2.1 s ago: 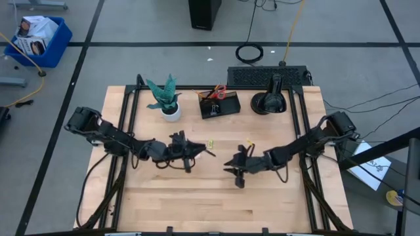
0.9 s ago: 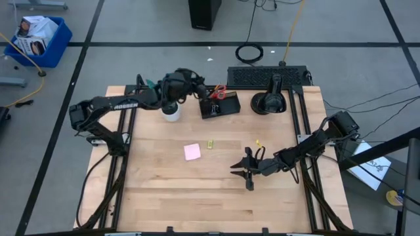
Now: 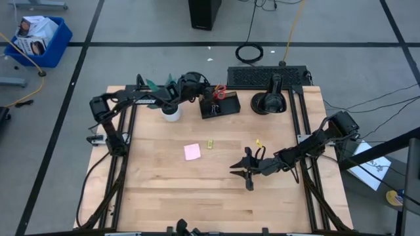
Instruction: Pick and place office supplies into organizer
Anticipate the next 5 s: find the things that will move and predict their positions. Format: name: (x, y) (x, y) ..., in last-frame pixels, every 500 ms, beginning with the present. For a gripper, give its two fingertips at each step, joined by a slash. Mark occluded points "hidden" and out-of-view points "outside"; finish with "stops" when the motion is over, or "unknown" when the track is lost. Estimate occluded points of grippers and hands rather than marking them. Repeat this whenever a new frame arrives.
robot's left gripper: (208, 87)/(209, 87) (209, 86)/(210, 86) (205, 88)/(206, 89) (206, 93)/(207, 94) (205, 92)/(212, 96) (206, 88)/(214, 94) (204, 117)/(208, 127) (200, 144)/(200, 156) (200, 149)/(200, 160) (204, 138)/(212, 145) (208, 135)/(218, 139)
robot's right gripper: (230, 172)/(230, 168) (230, 172)/(230, 168) (230, 172)/(230, 168) (230, 172)/(230, 168) (230, 172)/(230, 168) (230, 172)/(230, 168) (228, 169)/(228, 163) (216, 153)/(219, 144) (222, 160)/(223, 152) (235, 179)/(234, 171) (240, 183)/(238, 174)

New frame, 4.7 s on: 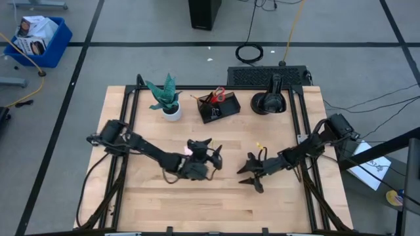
robot's left gripper: (211, 138)/(221, 145) (205, 132)/(216, 136) (206, 138)/(216, 141) (206, 139)/(216, 143) (207, 140)/(216, 143) (207, 140)/(216, 143) (205, 141)/(215, 143) (205, 140)/(214, 142) (203, 141)/(212, 145) (203, 142)/(208, 145) (206, 143)/(208, 144)

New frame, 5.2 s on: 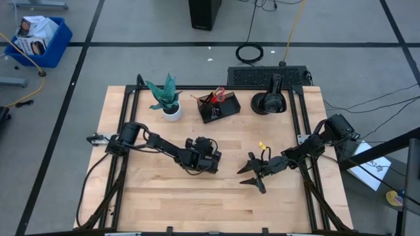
robot's left gripper: (206, 143)/(209, 144) (209, 143)/(212, 145) (210, 140)/(213, 141) (213, 128)/(216, 130) (211, 118)/(214, 119) (210, 113)/(212, 115) (207, 111)/(212, 113) (208, 121)/(216, 126) (202, 154)/(211, 159) (197, 161)/(209, 166) (207, 162)/(217, 166)

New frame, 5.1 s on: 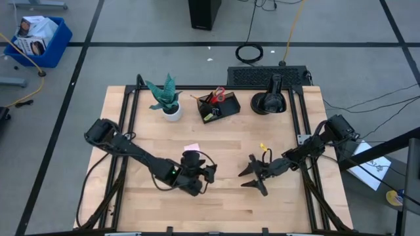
robot's left gripper: (206, 160)/(217, 165) (205, 155)/(216, 160) (196, 155)/(208, 156) (197, 158)/(209, 159) (193, 160)/(205, 166) (191, 164)/(200, 174) (187, 155)/(191, 168) (186, 149)/(188, 162) (186, 148)/(188, 161) (188, 149)/(189, 158) (190, 157)/(190, 157)
robot's right gripper: (240, 185)/(238, 177) (249, 158)/(248, 149) (255, 145)/(255, 135) (258, 144)/(258, 135) (256, 147)/(256, 139) (257, 147)/(256, 138) (256, 148)/(256, 140) (256, 152)/(255, 144) stops

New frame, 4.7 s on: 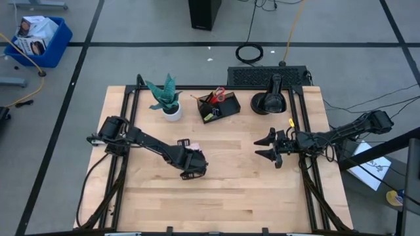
robot's left gripper: (189, 153)/(190, 158) (190, 157)/(190, 157) (191, 155)/(191, 155) (195, 157)/(195, 157) (196, 155)/(197, 158) (193, 156)/(196, 165) (194, 157)/(196, 163) (194, 154)/(196, 159) (198, 158)/(199, 159) (199, 160)/(199, 160) (200, 165)/(200, 165)
robot's right gripper: (255, 152)/(254, 144) (255, 153)/(254, 145) (255, 153)/(254, 145) (253, 152)/(253, 145) (251, 160)/(251, 154) (249, 161)/(250, 154) (249, 160)/(249, 153) (249, 160)/(249, 153) (248, 160)/(249, 153) (238, 167)/(238, 159) (220, 174)/(219, 165)

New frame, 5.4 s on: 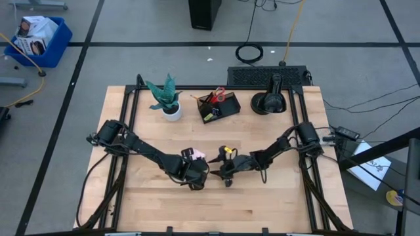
pink sticky note pad: (196, 155) (198, 156) (198, 156) (201, 156) (203, 157) (211, 152) (221, 136) (225, 120) (229, 111) (231, 107) (230, 106)
robot's left gripper: (200, 166)/(200, 166) (201, 167)/(201, 167) (202, 167)/(202, 167) (204, 166)/(204, 166) (206, 168)/(206, 168) (204, 168)/(206, 175) (207, 162)/(211, 172) (218, 179)/(218, 190) (198, 173)/(194, 183) (196, 166)/(193, 177) (198, 161)/(196, 171)
robot's right gripper: (209, 171)/(208, 163) (207, 168)/(206, 161) (212, 170)/(209, 163) (208, 166)/(206, 160) (207, 162)/(207, 161) (215, 155)/(215, 155) (222, 140)/(222, 140) (227, 122)/(227, 122) (231, 110)/(231, 110) (233, 110)/(233, 110) (231, 105)/(231, 105)

